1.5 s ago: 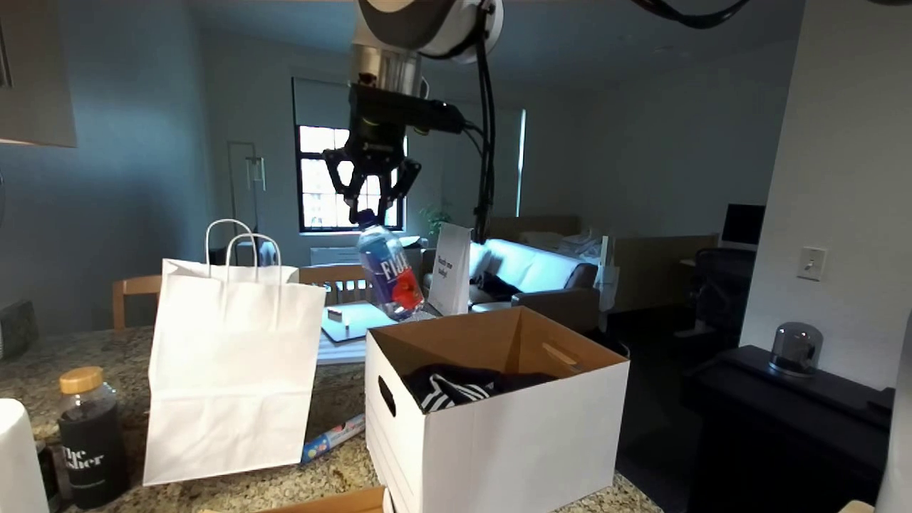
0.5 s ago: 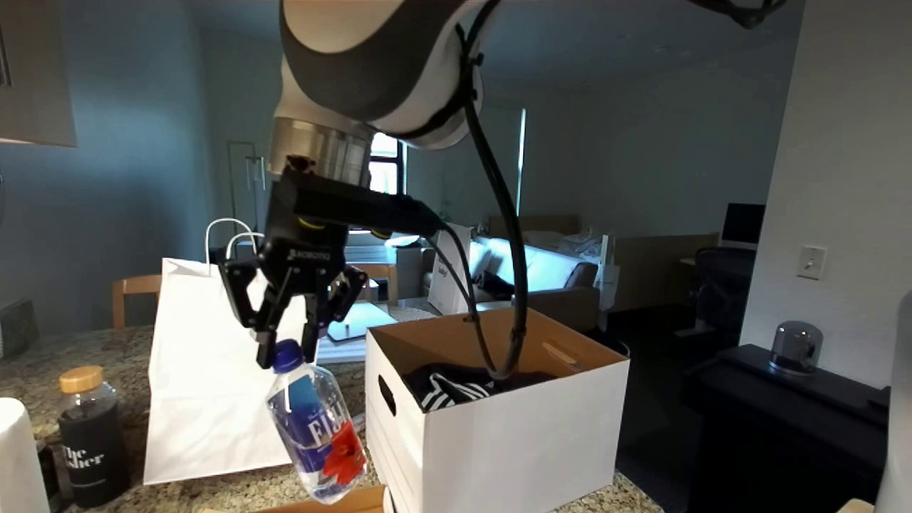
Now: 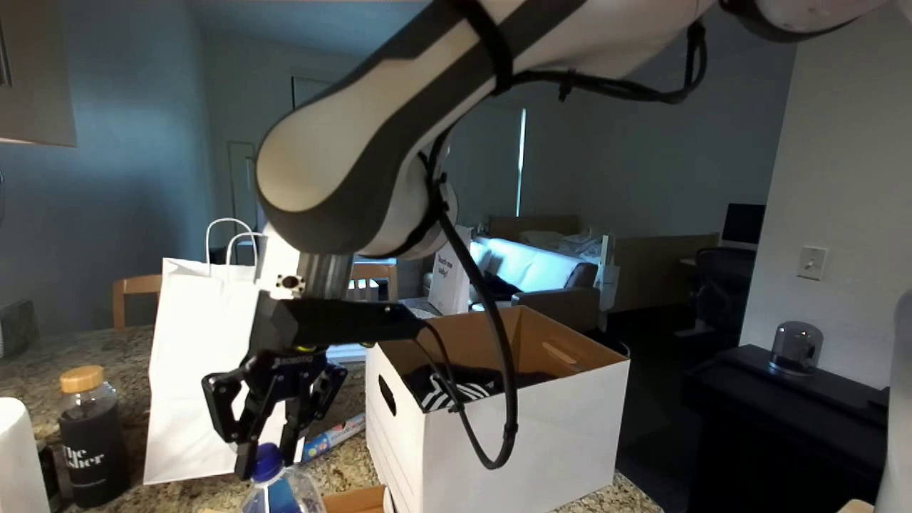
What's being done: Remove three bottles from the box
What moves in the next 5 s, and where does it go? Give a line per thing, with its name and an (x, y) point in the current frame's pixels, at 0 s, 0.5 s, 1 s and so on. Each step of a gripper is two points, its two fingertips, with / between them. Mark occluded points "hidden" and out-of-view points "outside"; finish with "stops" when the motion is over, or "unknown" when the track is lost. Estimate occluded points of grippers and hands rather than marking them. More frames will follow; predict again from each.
gripper: (283, 462)/(246, 474) outside outside outside outside (236, 415)/(148, 423) (389, 287)/(331, 286) (496, 271)/(451, 284) (514, 285)/(474, 308) (515, 295)/(475, 318) (512, 330)/(471, 353)

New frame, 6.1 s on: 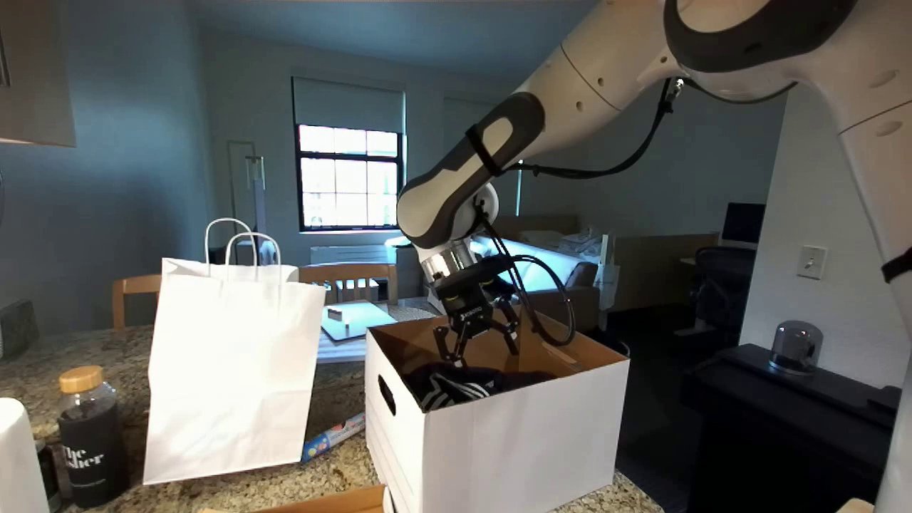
gripper: (514, 355)/(473, 377) (510, 355)/(468, 376) (509, 346)/(467, 364) (500, 334)/(458, 349) (491, 309)/(451, 326) (488, 294)/(447, 314) (498, 315)/(455, 334) (489, 339)/(444, 342) (481, 359)/(436, 349) (478, 363)/(439, 347) (489, 366)/(461, 348)

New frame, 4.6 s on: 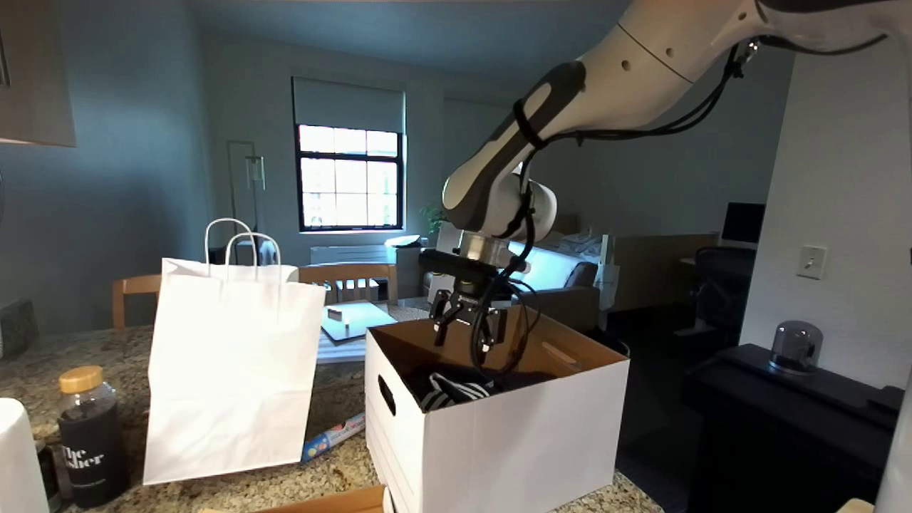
gripper: (478, 364)/(441, 347) (493, 370)/(468, 351) (506, 399)/(486, 379) (506, 403)/(484, 382) (492, 411)/(472, 387) (489, 415)/(469, 391) (493, 417)/(473, 393) (493, 421)/(474, 397) (493, 436)/(472, 409) (484, 449)/(463, 420) (475, 462)/(455, 431)

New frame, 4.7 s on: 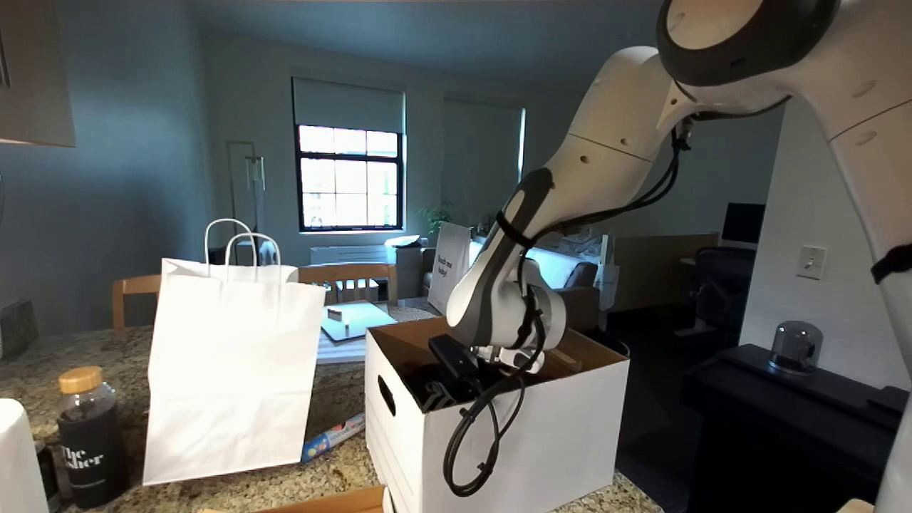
gripper: (479, 455)/(460, 424) (472, 469)/(454, 437) (476, 464)/(457, 432) (488, 456)/(466, 428) (472, 436)/(450, 414) (445, 431)/(433, 414) (440, 432)/(440, 420) (445, 444)/(450, 433) (436, 449)/(444, 435) (433, 454)/(440, 439) (427, 465)/(432, 444)

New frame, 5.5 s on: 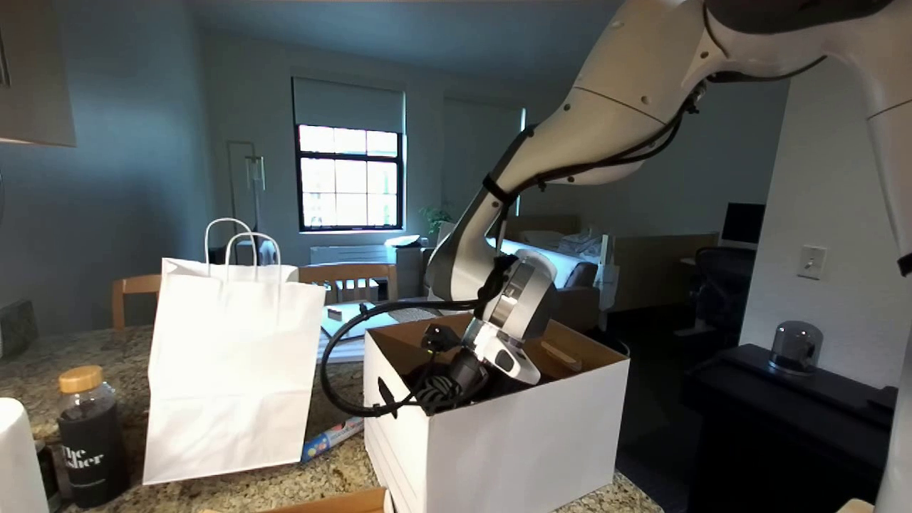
gripper: (429, 466)/(433, 441) (440, 457)/(435, 430) (439, 439)/(426, 415) (451, 414)/(432, 392) (496, 401)/(464, 389) (528, 385)/(487, 383) (548, 397)/(504, 395) (583, 372)/(534, 377) (630, 297)/(581, 321) (584, 302)/(541, 323) (550, 311)/(509, 332)

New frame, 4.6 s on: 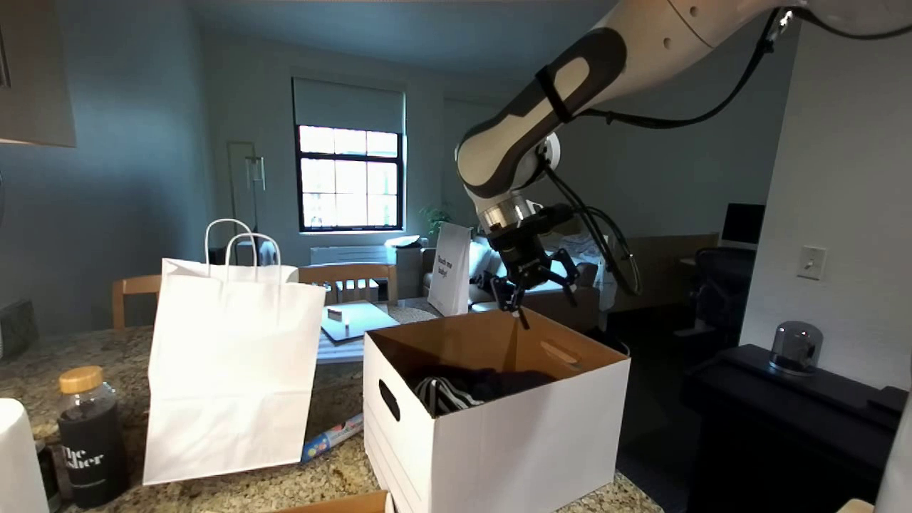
gripper: (573, 306)/(530, 327) (550, 312)/(509, 332) (543, 310)/(511, 334) (523, 305)/(498, 326) (520, 331)/(504, 355) (506, 351)/(499, 377) (506, 355)/(499, 380) (490, 364)/(482, 392) (483, 372)/(473, 401) (489, 380)/(480, 413) (498, 389)/(489, 424)

